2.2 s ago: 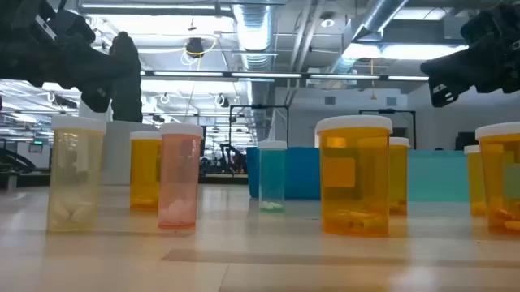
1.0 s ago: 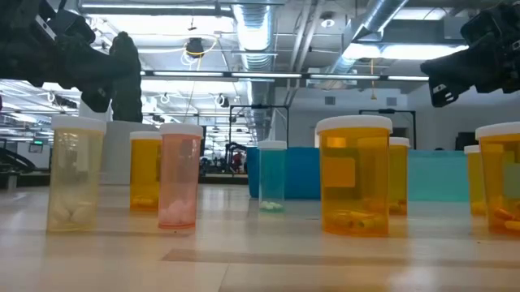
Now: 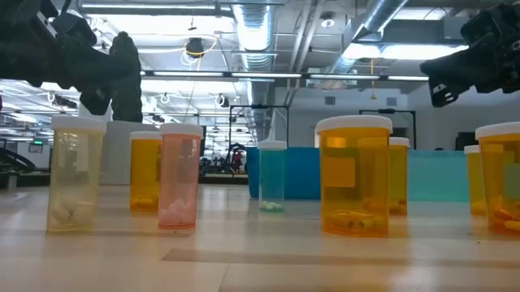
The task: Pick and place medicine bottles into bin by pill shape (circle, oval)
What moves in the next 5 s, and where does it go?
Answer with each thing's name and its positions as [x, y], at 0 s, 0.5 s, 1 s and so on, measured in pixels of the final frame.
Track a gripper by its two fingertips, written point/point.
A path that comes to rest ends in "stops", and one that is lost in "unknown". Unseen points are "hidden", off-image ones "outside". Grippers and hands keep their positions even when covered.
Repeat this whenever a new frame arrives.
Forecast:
robot's left gripper: [133, 71]/[133, 71] [140, 73]/[140, 73] [140, 36]/[137, 25] outside outside outside outside outside outside outside outside
robot's right gripper: [426, 73]/[422, 76] [425, 57]/[421, 62] [419, 42]/[417, 48] outside outside outside/[511, 63] outside outside outside/[473, 29] outside/[497, 97] [510, 100]/[468, 116]

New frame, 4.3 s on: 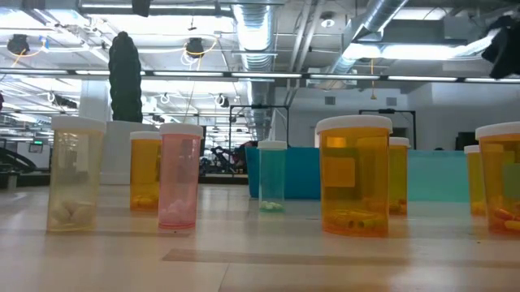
small amber pill bottle: [480, 180] [480, 180] [480, 180] [480, 180] [473, 170] [445, 130] [390, 101] hidden hidden hidden hidden
robot's right gripper: outside/[500, 75] [515, 86]/[472, 104] [508, 129]/[465, 138] [487, 159]/[456, 159] [481, 162]/[463, 163] [434, 99]/[425, 105] [380, 98]/[382, 98] [356, 126]/[360, 125] [356, 150]/[360, 149] [354, 167]/[357, 165] [352, 168]/[357, 165]

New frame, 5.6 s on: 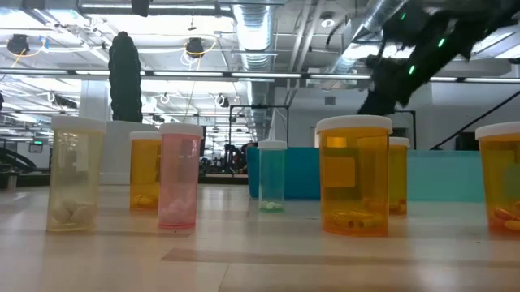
large amber bottle with green label: [512, 178] [512, 178] [512, 178] [512, 178] [512, 178] [507, 178] [474, 159] [399, 110] [329, 79] hidden hidden
medium amber pill bottle: [384, 176] [384, 176] [384, 176] [384, 176] [384, 176] [384, 176] [382, 176] [377, 176] stops
robot's right gripper: [354, 116]/[361, 118] [390, 34]/[385, 56] [483, 23]/[453, 63] outside/[475, 102] outside/[477, 154] outside/[481, 169] [498, 113]/[457, 137] [386, 44]/[376, 68] [321, 67]/[325, 74] [277, 112]/[284, 117] [268, 149]/[276, 151]

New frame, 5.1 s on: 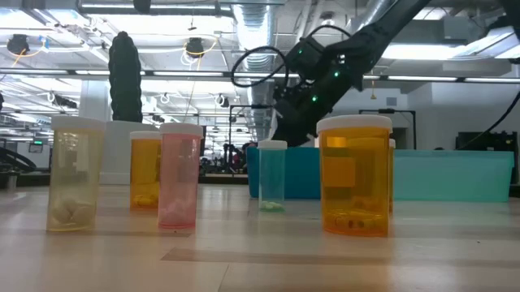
robot's right gripper: [267, 153]/[275, 154] [266, 157]/[274, 159] [267, 157]/[276, 159] [267, 127]/[275, 130] [340, 47]/[343, 63] [430, 36]/[422, 65] [390, 81]/[376, 97] [348, 106]/[342, 120] [355, 128]/[348, 138] [362, 135]/[351, 146] [365, 138]/[353, 149]

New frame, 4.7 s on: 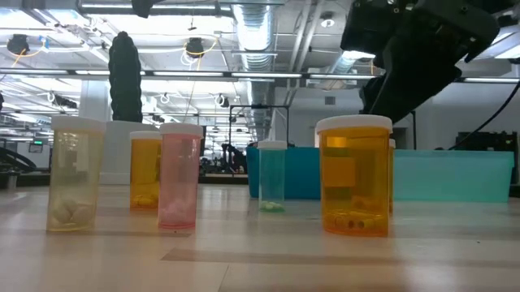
medium amber pill bottle: [373, 176] [373, 176] [370, 176] [367, 175] [348, 140] [329, 106] hidden hidden hidden hidden hidden
robot's right gripper: [364, 137]/[352, 148] [372, 160]/[357, 166] [368, 162]/[356, 166] [367, 162]/[358, 165] [336, 129]/[331, 137] [318, 70]/[321, 78] [303, 116]/[310, 118] [298, 154]/[306, 153] [298, 162]/[306, 161] stops

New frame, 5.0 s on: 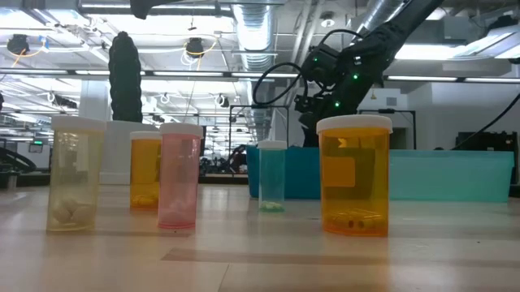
large amber bottle with orange label: [354, 175] [354, 175] [354, 175] [354, 175] [354, 175] [355, 175] [359, 176] [363, 176] [362, 174] [347, 123] [318, 56]
robot's right gripper: [299, 163]/[308, 163] [298, 164]/[308, 162] [309, 82]/[318, 90] [353, 11]/[360, 46] [363, 43]/[362, 88] [317, 109]/[324, 135] [329, 139]/[333, 161] [327, 142]/[334, 162] [335, 153]/[339, 165] [315, 103]/[321, 125] [295, 33]/[299, 52]

